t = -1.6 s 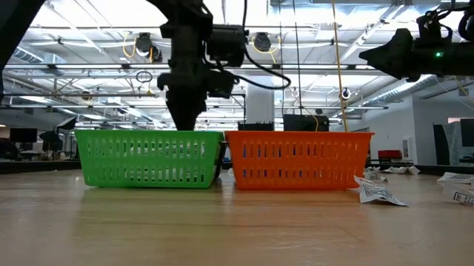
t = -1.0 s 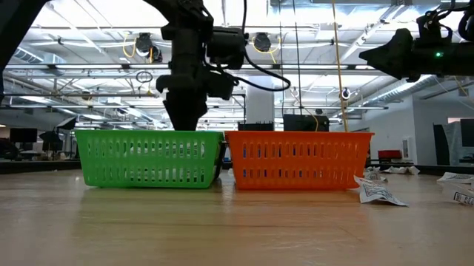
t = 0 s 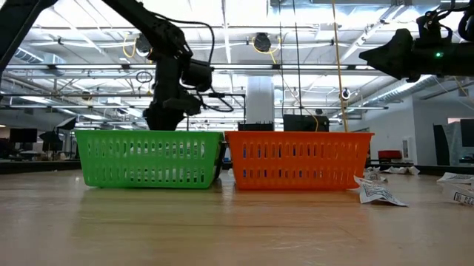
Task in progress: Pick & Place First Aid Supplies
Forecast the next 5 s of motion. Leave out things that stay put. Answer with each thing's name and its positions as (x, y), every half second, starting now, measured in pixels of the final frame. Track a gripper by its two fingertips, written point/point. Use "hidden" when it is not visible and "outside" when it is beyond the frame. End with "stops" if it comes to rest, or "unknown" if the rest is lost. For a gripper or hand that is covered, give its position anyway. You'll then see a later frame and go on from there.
robot's left gripper: (156, 147)/(164, 147) (134, 151)/(144, 152) (128, 155)/(137, 156) (129, 170)/(137, 172) (131, 167)/(132, 167) (133, 138)/(133, 138) (167, 118)/(167, 117) (181, 121)/(181, 121) (168, 152)/(167, 153) (171, 146)/(167, 145) (167, 134)/(186, 131)

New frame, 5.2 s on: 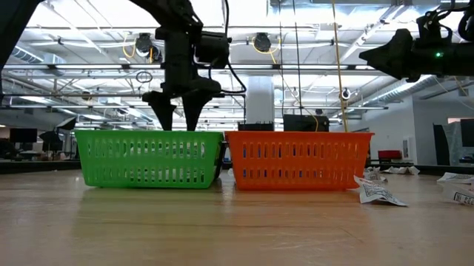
white first aid packet: hidden hidden hidden hidden hidden hidden hidden (115, 126) (146, 114) (156, 106) hidden
robot's left gripper: (168, 135)/(190, 133) (136, 143)/(154, 144) (117, 148)/(134, 149) (107, 161)/(124, 164) (106, 163)/(117, 167) (117, 167)/(118, 167) (120, 143)/(121, 143) (115, 125)/(115, 125) (156, 108)/(156, 108) (154, 112)/(154, 112) (173, 137)/(173, 137)

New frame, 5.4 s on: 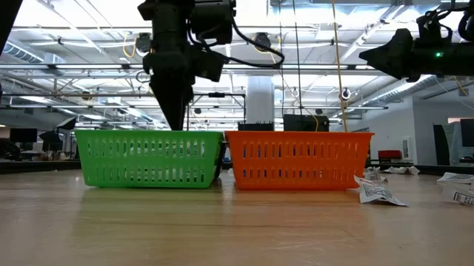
white first aid packet: hidden hidden hidden hidden hidden hidden hidden hidden hidden (150, 109) (152, 99)
robot's left gripper: (179, 133)/(176, 131) (185, 122)/(188, 118) (165, 130)/(165, 128) (143, 138)/(145, 137) (139, 142)/(144, 142) (136, 165)/(141, 166) (135, 169)/(138, 170) (135, 167)/(135, 167) (132, 132)/(132, 132) (151, 111)/(151, 111) (157, 102)/(157, 102)

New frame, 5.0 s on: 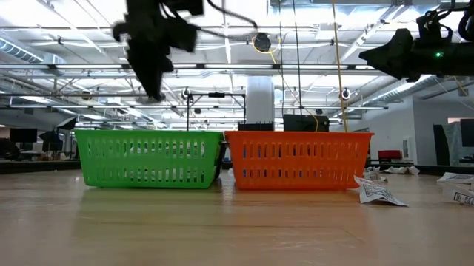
robot's left gripper: (157, 102)/(157, 102) (188, 136)/(188, 136) (189, 135)/(187, 135) (191, 116)/(192, 112) (184, 118)/(187, 117) (169, 123)/(176, 123) (165, 143)/(174, 144) (158, 162)/(166, 164) (158, 164)/(162, 165) (158, 165)/(158, 165) (153, 136)/(154, 136)

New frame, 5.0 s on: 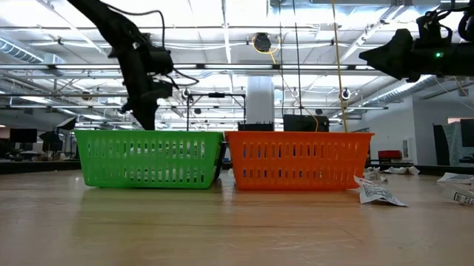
robot's left gripper: (153, 136)/(154, 136) (154, 124)/(154, 124) (156, 111)/(156, 111) (170, 149)/(170, 149) (176, 149)/(176, 149) (188, 117)/(188, 114) (180, 125)/(185, 122) (178, 139)/(183, 138) (175, 170)/(180, 171) (179, 172)/(180, 172) (179, 160)/(179, 160)

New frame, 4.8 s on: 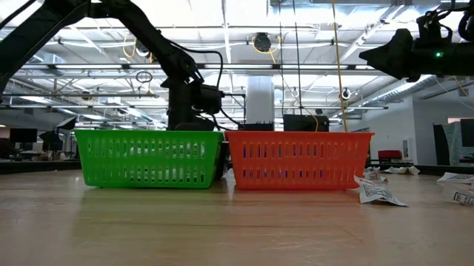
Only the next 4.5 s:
robot's left gripper: (180, 172)/(180, 172) (178, 130)/(178, 130) (183, 115)/(183, 115) (189, 110)/(189, 110) (191, 138)/(191, 138) (192, 139)/(190, 138) (194, 128)/(195, 125) (186, 136)/(187, 134) (186, 165)/(187, 165) (188, 171)/(187, 172)

